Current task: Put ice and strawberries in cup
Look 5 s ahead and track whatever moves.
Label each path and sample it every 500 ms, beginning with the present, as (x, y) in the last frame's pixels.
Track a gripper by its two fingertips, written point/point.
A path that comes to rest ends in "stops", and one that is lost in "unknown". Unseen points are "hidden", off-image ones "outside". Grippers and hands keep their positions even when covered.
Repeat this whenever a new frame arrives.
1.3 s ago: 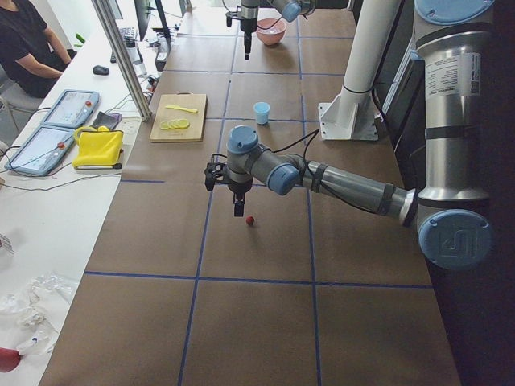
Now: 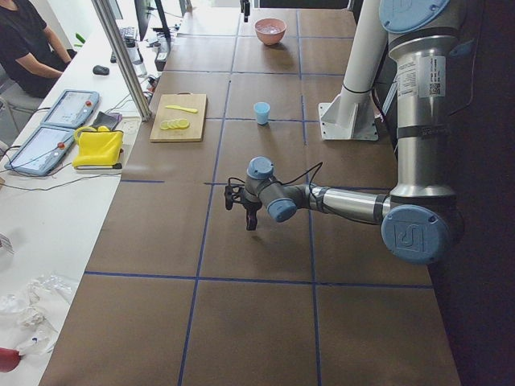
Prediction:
small red strawberry: hidden hidden (250, 218) (253, 178) (255, 137) hidden hidden hidden hidden hidden hidden
robot's left gripper: (249, 228)/(248, 209) (250, 228)/(249, 211) (249, 225)/(248, 215) (250, 206)/(249, 200) (250, 148)/(248, 143) (265, 109)/(263, 105) (259, 104)/(257, 100) (257, 106)/(256, 102) (259, 106)/(258, 102) (264, 109)/(263, 104) (267, 109)/(263, 97)
robot's right gripper: (245, 21)/(242, 12) (245, 21)/(242, 12) (246, 20)/(243, 12) (246, 18)/(244, 10) (247, 15)/(245, 7) (246, 14)/(243, 7) (251, 10)/(248, 4) stops

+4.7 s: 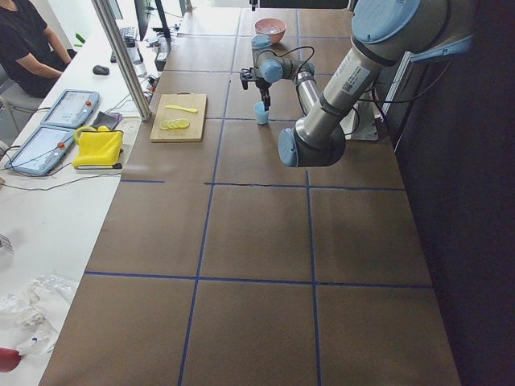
robot's left gripper: (267, 110)/(264, 102) (263, 107)/(260, 95) (251, 124)/(251, 111) (233, 146)/(238, 132) (215, 178)/(223, 162) (209, 222)/(218, 200) (208, 266)/(216, 239) (215, 286)/(222, 257) (209, 287)/(217, 256) stops

